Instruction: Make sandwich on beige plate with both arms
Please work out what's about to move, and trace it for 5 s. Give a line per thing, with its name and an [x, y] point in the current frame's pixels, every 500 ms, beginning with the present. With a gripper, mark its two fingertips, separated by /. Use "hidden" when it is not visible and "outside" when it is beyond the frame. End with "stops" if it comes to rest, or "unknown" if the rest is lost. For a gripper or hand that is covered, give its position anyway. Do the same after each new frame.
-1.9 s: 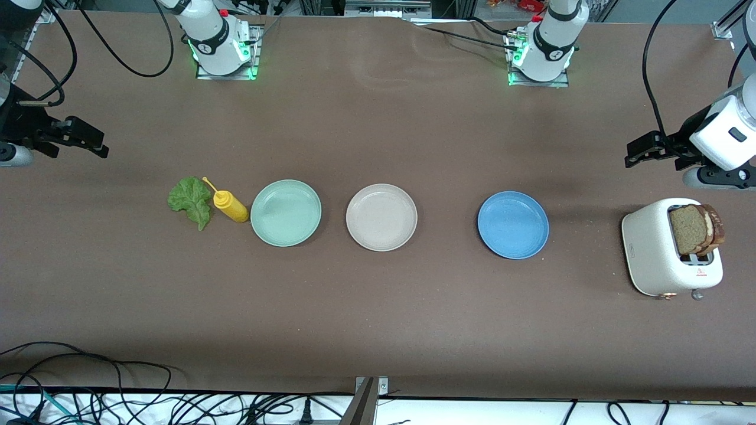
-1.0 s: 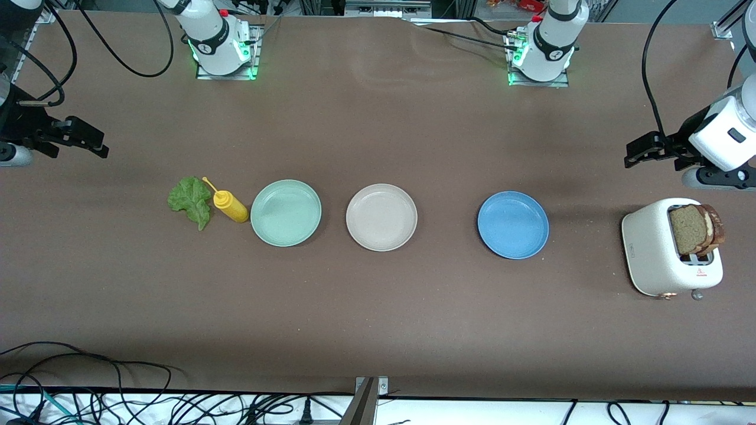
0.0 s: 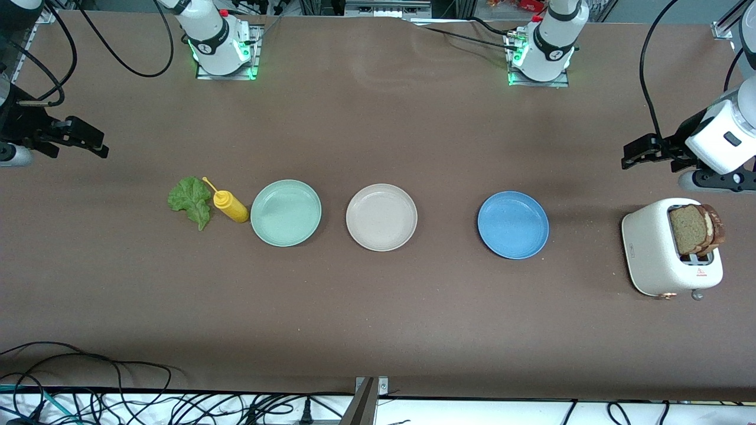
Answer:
robot's left gripper: [624, 164]/[670, 167] [625, 166]/[671, 168] [626, 166]/[671, 169] [629, 170]/[674, 171] [627, 171]/[672, 172] [623, 170]/[668, 173] [621, 170]/[666, 173] [618, 170]/[663, 173] [618, 170]/[663, 174] [627, 174]/[671, 175] [640, 175]/[686, 174]

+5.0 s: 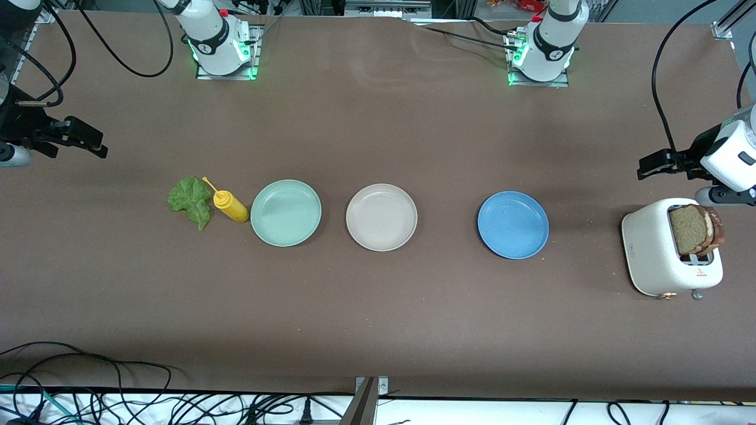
robot's left gripper: [640, 175]/[686, 174] [645, 175]/[691, 174] [677, 196]/[720, 195] [672, 218]/[711, 216] [674, 225]/[713, 223] [676, 229]/[713, 227] [670, 234]/[707, 233] [659, 239]/[695, 237] [666, 239]/[703, 238] [673, 239]/[691, 239] [681, 239]/[687, 239]

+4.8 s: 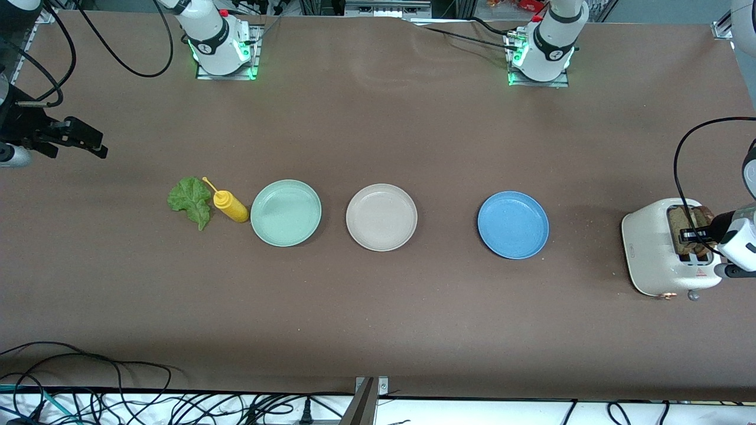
bread slice: [688, 230] [689, 231] [656, 230] [624, 228] [576, 222] [494, 207] [441, 204] [400, 206] [387, 207] stops
robot's left gripper: [681, 239]/[687, 239] [687, 240]/[692, 240] [702, 238]/[707, 238] [664, 235]/[669, 236] [591, 229]/[594, 230] [499, 214]/[502, 215] [439, 206]/[441, 207] [398, 215]/[401, 215] [384, 216]/[387, 216] [383, 216]/[386, 216] [381, 219]/[399, 219]
robot's right gripper: [57, 153]/[103, 154] [57, 154]/[103, 154] [55, 153]/[100, 154] [55, 153]/[100, 154] [55, 153]/[100, 154] [55, 153]/[100, 154] [50, 152]/[95, 153] [56, 136]/[101, 137] [57, 136]/[101, 136] [56, 137]/[100, 137] [54, 143]/[99, 144]

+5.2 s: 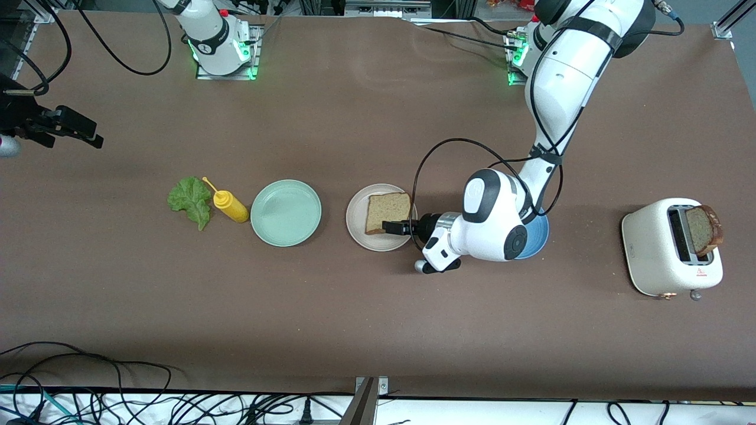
robot's left gripper: [383, 224]/[408, 222] [396, 231]/[422, 229] [423, 237]/[451, 238] [456, 236]/[486, 238] [504, 233]/[537, 235] [546, 236]/[584, 236] [591, 236]/[631, 236] [619, 229]/[664, 228] [636, 208]/[683, 207] [637, 174]/[683, 173] [637, 150]/[685, 151]
robot's right gripper: [54, 143]/[99, 144] [54, 143]/[98, 144] [54, 142]/[98, 143] [54, 142]/[98, 143] [51, 149]/[93, 153] [106, 183]/[144, 184] [135, 189]/[169, 190] [160, 193]/[190, 195] [171, 201]/[199, 203] [179, 203]/[193, 204] [183, 206]/[187, 207]

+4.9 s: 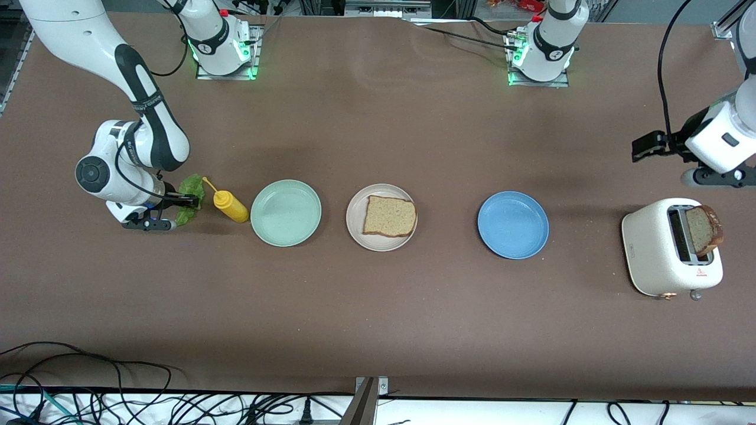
green lettuce leaf: [189, 199] [185, 208] [173, 215] [150, 215] [166, 206] [230, 205] [311, 209] [352, 210] [366, 210] [380, 210] [381, 210]
robot's right gripper: [183, 204]/[188, 205] [179, 213]/[183, 213] [168, 221]/[172, 221] [142, 222]/[147, 222] [142, 209]/[147, 209] [226, 205]/[231, 205] [310, 213]/[314, 215] [364, 205]/[367, 207] [369, 202]/[381, 211] [354, 199]/[380, 217] [291, 203]/[324, 215]

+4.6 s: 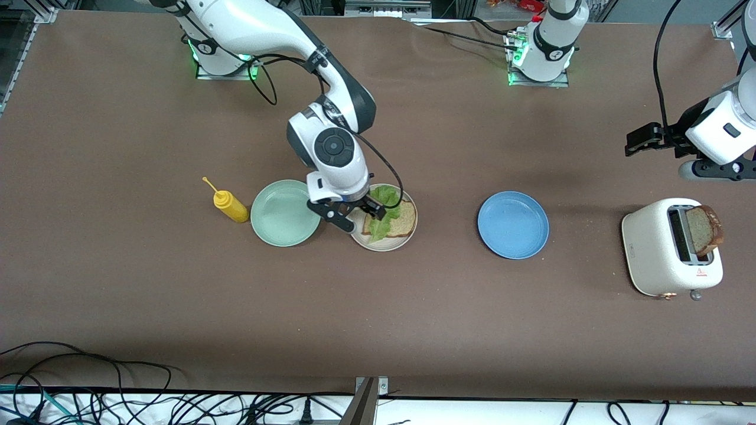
yellow mustard bottle: [229, 204] [229, 204] [229, 204] [229, 204] [229, 204] [229, 204] [229, 204] [229, 204] [229, 204] [227, 205] [213, 208]
robot's right gripper: [348, 199]/[375, 216] [279, 204]/[314, 215] [185, 202]/[226, 202] [132, 199]/[168, 188] [138, 198]/[160, 178] [163, 211]/[174, 183] [194, 213]/[197, 182] [204, 216]/[207, 185] [228, 219]/[231, 189] [238, 213]/[239, 199] [223, 214]/[224, 206]

